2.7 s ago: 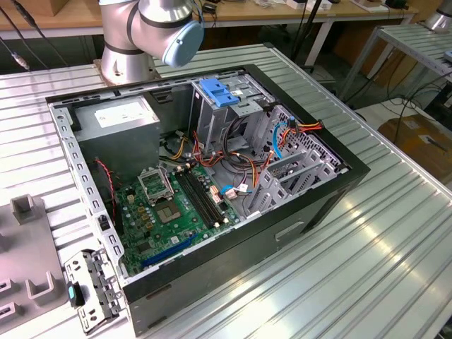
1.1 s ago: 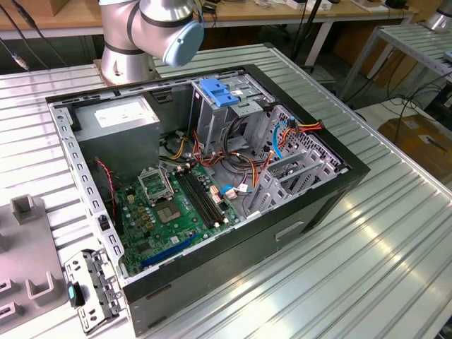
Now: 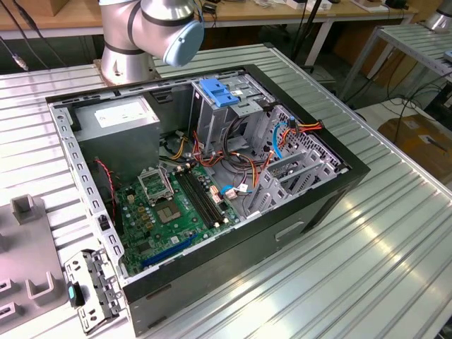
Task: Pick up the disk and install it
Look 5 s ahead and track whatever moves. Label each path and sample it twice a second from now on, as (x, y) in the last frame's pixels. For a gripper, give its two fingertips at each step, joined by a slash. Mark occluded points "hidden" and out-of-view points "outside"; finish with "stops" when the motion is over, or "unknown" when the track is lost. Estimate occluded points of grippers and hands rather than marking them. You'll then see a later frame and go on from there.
hard disk in blue caddy: hidden hidden hidden hidden hidden hidden hidden hidden (1, 106) (3, 100) (5, 92)

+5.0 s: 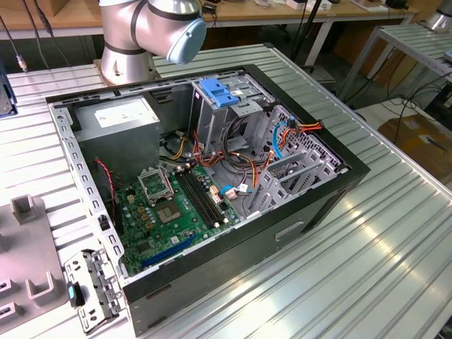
hard disk in blue caddy: (5, 92) (7, 85) (10, 79) (12, 73) (15, 66) (19, 62) (24, 60) (29, 58) (36, 57) (44, 55) (53, 53)
gripper: outside outside outside outside outside outside outside outside outside (1, 21)/(4, 34) (18, 20)/(22, 33)

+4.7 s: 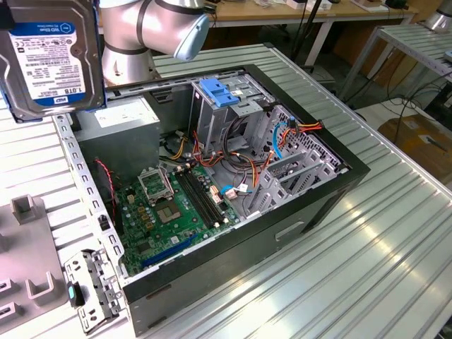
hard disk in blue caddy: (47, 54) (57, 53) (69, 51) (84, 49) (99, 48) (115, 46) (130, 45) (145, 43) (157, 42) (165, 43) (169, 47)
gripper: (7, 21)/(11, 34) (23, 20)/(28, 32) (38, 19)/(44, 31) (58, 18)/(64, 30) (74, 17)/(81, 29) (96, 16)/(103, 27) (108, 15)/(116, 26) (121, 15)/(129, 25) (134, 14)/(143, 24) (141, 16)/(150, 27) (146, 22)/(155, 33)

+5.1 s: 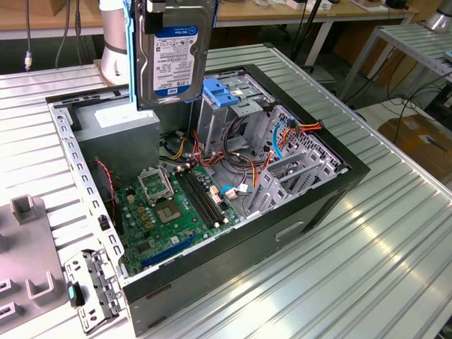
hard disk in blue caddy: (170, 47) (170, 48) (171, 48) (172, 50) (173, 52) (175, 53) (176, 55) (178, 56) (179, 57) stops
gripper: (146, 23)/(155, 33) (146, 23)/(155, 34) (147, 23)/(156, 34) (148, 25)/(157, 35) (149, 27)/(158, 38) (151, 28)/(160, 39) (153, 31)/(163, 42) (154, 33)/(164, 44) stops

